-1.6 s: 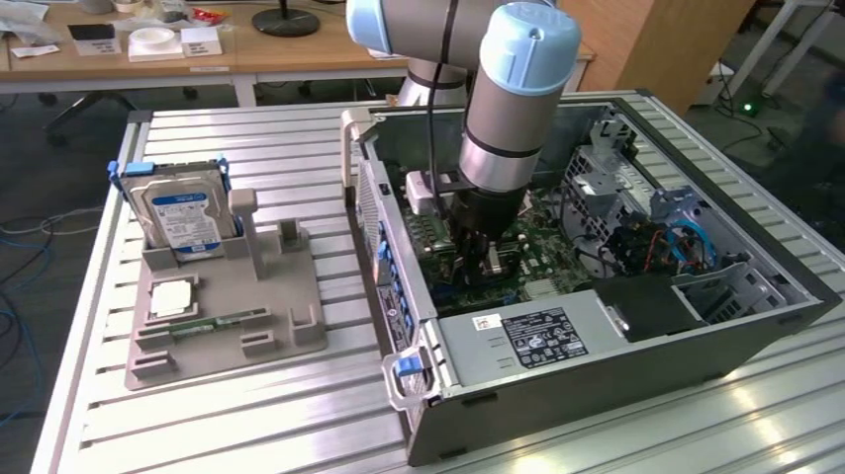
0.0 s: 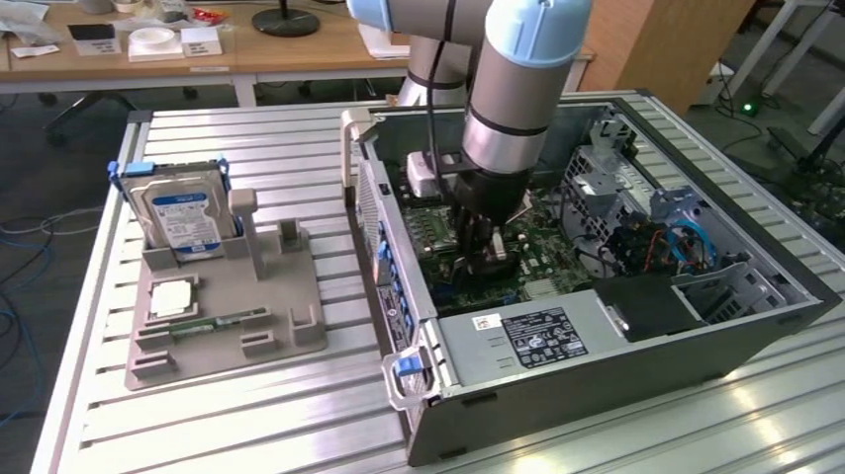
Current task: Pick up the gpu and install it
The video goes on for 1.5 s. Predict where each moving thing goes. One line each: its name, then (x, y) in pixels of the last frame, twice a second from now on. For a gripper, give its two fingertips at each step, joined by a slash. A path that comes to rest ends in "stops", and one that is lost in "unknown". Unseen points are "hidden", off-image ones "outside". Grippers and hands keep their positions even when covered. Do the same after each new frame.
gripper: (461, 263)/(468, 279) (465, 252)/(471, 268) (467, 244)/(473, 260) (467, 245)/(473, 258)

